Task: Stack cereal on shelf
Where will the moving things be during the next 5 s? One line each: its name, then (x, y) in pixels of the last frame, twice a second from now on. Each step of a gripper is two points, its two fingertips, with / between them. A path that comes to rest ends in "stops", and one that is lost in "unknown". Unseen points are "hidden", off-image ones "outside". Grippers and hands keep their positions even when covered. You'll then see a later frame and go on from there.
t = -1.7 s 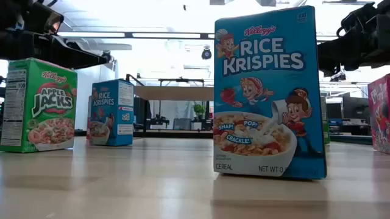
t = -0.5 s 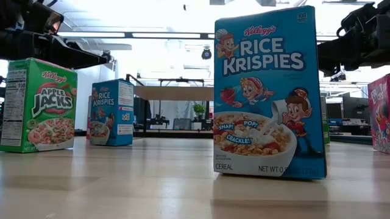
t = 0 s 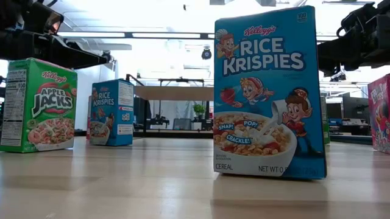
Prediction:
robot's left gripper: (107, 62)/(99, 61) (107, 62)/(99, 61) (107, 62)/(99, 61) (107, 67)/(101, 54) (106, 70)/(101, 52) stops
robot's right gripper: (306, 52)/(298, 60) (306, 52)/(298, 60) (306, 52)/(298, 60) (306, 52)/(298, 60) (306, 52)/(298, 60) (306, 48)/(298, 60) (308, 20)/(299, 40) (308, 11)/(301, 31) (302, 13)/(301, 31) (302, 18)/(310, 32) (296, 11)/(309, 22)

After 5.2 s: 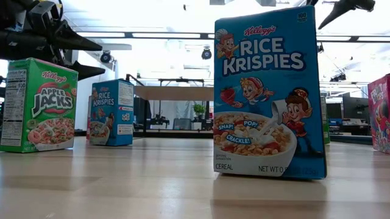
green cereal box: (316, 119) (316, 119) (316, 119) (316, 119) (317, 119) (316, 118) (312, 112) hidden hidden hidden hidden
robot's right gripper: (301, 23)/(317, 31) (301, 49)/(318, 52) (299, 79)/(316, 81) (302, 97)/(320, 99) (303, 101)/(321, 102) (305, 106)/(319, 106) (303, 99)/(313, 100) (294, 69)/(303, 69) (284, 40)/(292, 41) (270, 22)/(275, 24) (258, 25)/(262, 25)

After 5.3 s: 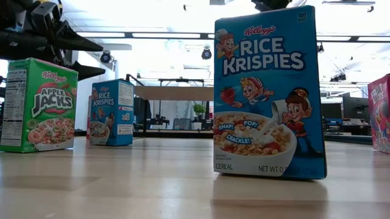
robot's right gripper: (253, 38)/(256, 38) (253, 49)/(254, 49) (257, 57)/(256, 57) (255, 59)/(253, 59) (256, 62)/(254, 62) (256, 62)/(253, 62) (254, 62)/(251, 62) (250, 55)/(248, 54) (251, 54)/(251, 54) (259, 42)/(263, 42) (272, 46)/(282, 47)

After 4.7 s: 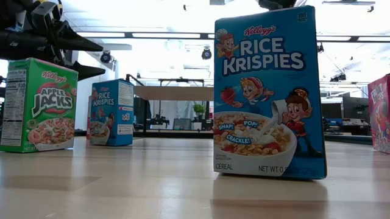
robot's right gripper: (265, 39)/(272, 40) (272, 52)/(284, 54) (266, 65)/(280, 67) (260, 64)/(274, 66) (257, 63)/(270, 66) (255, 68)/(268, 70) (261, 54)/(275, 56) (260, 50)/(275, 53) (249, 65)/(265, 68) (248, 73)/(263, 76) (247, 75)/(262, 78)

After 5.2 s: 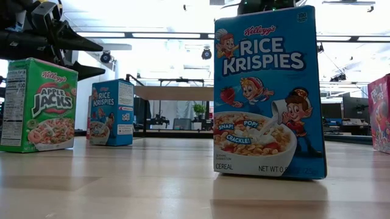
robot's left gripper: (106, 72)/(104, 51) (106, 72)/(104, 51) (106, 72)/(104, 51) (107, 46)/(102, 23) (98, 41)/(96, 23) (96, 40)/(102, 26) (100, 59)/(111, 52) (96, 73)/(109, 68) (97, 86)/(109, 83) (97, 93)/(109, 90) (96, 100)/(109, 98)
robot's right gripper: (245, 76)/(260, 79) (245, 78)/(260, 81) (245, 79)/(259, 82) (238, 65)/(252, 68) (232, 37)/(246, 42) (230, 25)/(243, 30) stops

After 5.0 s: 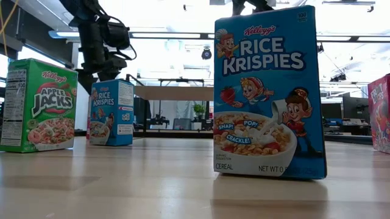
red Froot Loops box: (101, 117) (101, 117) (100, 117) (98, 91) (104, 57) (116, 27) (134, 33) (151, 47) (161, 60) (159, 69) (159, 69)
robot's left gripper: (96, 100)/(109, 98) (97, 103)/(107, 102) (96, 103)/(103, 101) (89, 84)/(95, 82) (95, 46)/(100, 43) (106, 18)/(110, 16) (125, 24)/(128, 22) (144, 36)/(146, 35) (157, 50)/(158, 49) (154, 59)/(154, 58) (154, 58)/(154, 58)

